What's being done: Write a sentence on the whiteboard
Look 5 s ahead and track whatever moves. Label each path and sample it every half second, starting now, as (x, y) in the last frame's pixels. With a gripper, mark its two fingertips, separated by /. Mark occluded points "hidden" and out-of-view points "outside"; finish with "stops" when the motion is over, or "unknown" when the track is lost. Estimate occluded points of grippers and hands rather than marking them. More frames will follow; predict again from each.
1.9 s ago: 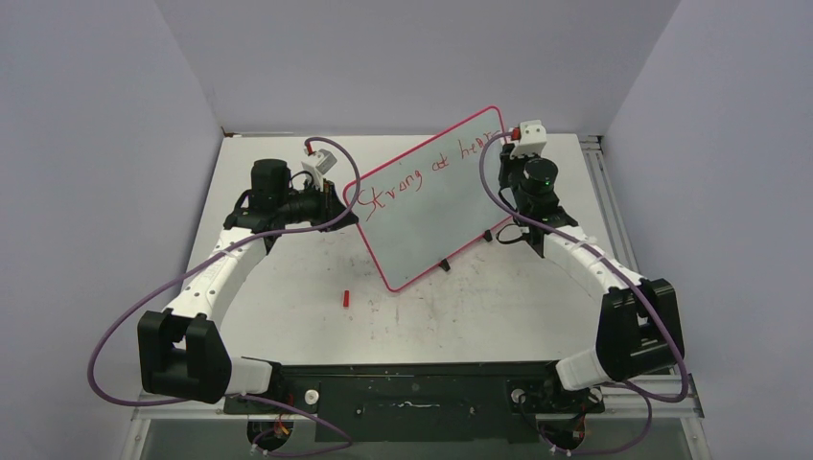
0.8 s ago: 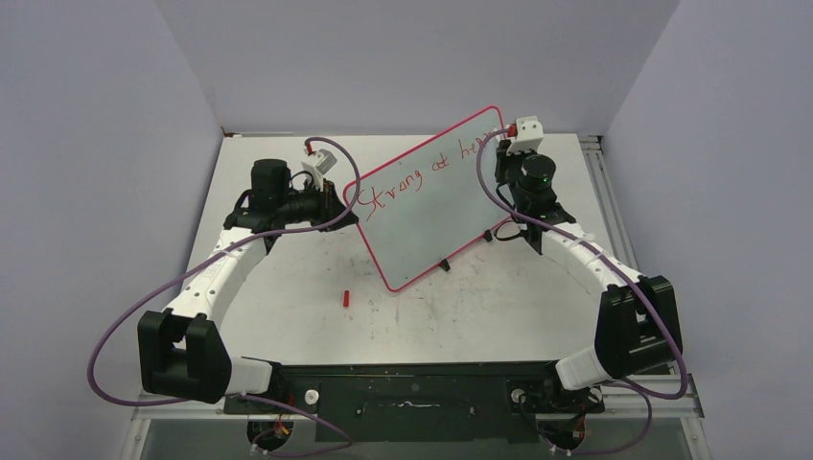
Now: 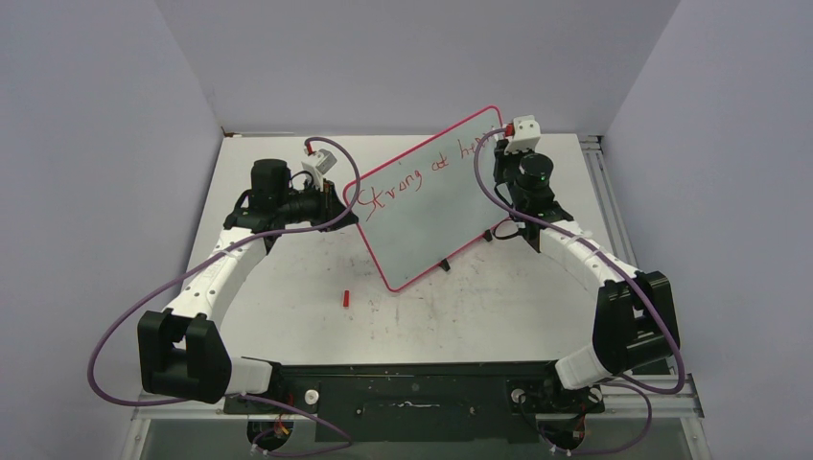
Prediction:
white marker with red tip: (502, 142) (501, 154) (505, 155) (511, 156) (519, 155) (486, 195) (451, 237) (420, 272) (413, 265) (409, 263) (407, 261)
robot's right gripper: (497, 150)/(503, 148) (497, 161)/(503, 160) (499, 162)/(505, 161) (499, 157)/(505, 156) (517, 157)/(523, 157) (516, 164)/(523, 164) (468, 213)/(473, 211) (418, 274)/(422, 270) (410, 265)/(415, 262) (407, 265)/(412, 261) (404, 261)/(409, 257)

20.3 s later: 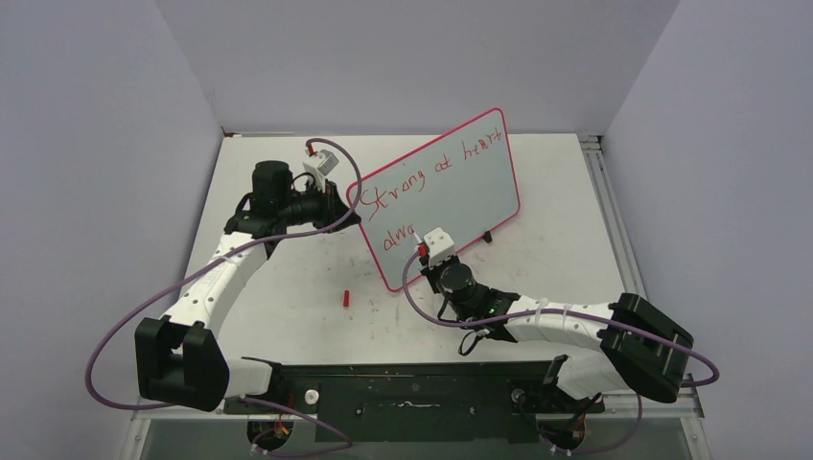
robot's right gripper: (427, 258)/(432, 255) (430, 255)/(435, 252) (432, 249)/(437, 246) (430, 250)/(436, 247) (429, 249)/(435, 246) (431, 253)/(436, 250) (433, 252)/(438, 249) (436, 247)/(441, 245) (437, 244)/(442, 241) (435, 245)/(440, 242) (434, 254)/(439, 251)

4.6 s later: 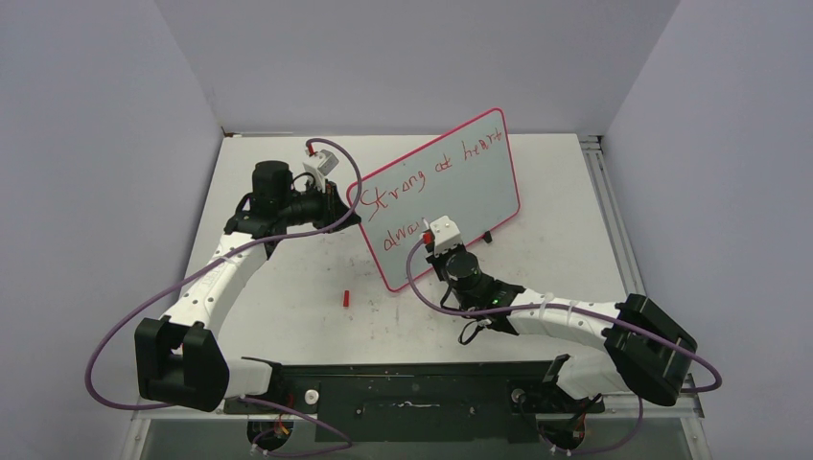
white marker with red tip: (432, 245) (431, 259) (426, 280) (431, 268) (436, 253) (438, 242) (437, 240) (436, 241) (437, 244) stops
robot's right gripper: (435, 245)/(440, 242) (433, 259)/(438, 257) (427, 281)/(432, 278) (439, 259)/(445, 256) (441, 245)/(446, 242) (441, 240)/(446, 237) (440, 239)/(445, 236) (438, 241)/(443, 238) (439, 246)/(444, 243) stops

